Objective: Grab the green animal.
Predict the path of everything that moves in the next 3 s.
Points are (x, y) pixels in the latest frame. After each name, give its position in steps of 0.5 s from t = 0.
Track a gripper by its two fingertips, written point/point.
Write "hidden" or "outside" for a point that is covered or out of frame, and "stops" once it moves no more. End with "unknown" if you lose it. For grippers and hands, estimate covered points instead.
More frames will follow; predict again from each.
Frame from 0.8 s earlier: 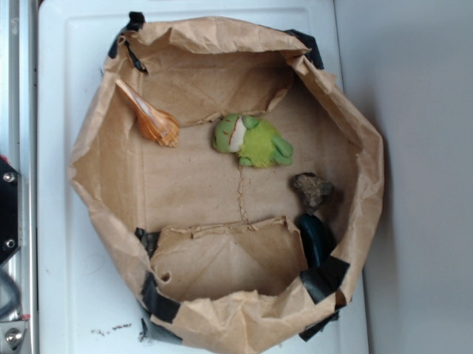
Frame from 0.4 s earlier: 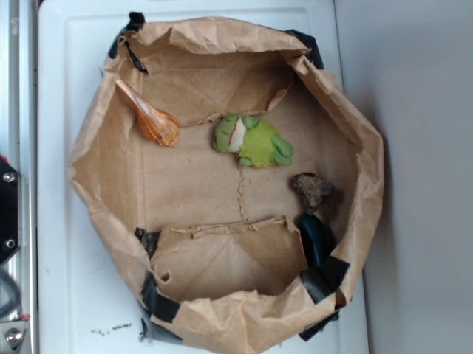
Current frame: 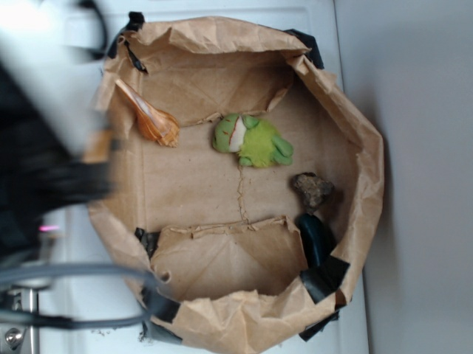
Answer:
black robot gripper: (18, 181)/(100, 177) (136, 146)/(220, 150) (198, 120)/(273, 144) (205, 125)/(266, 149) (229, 129)/(281, 156) (245, 135)/(292, 162) (260, 140)/(303, 167)

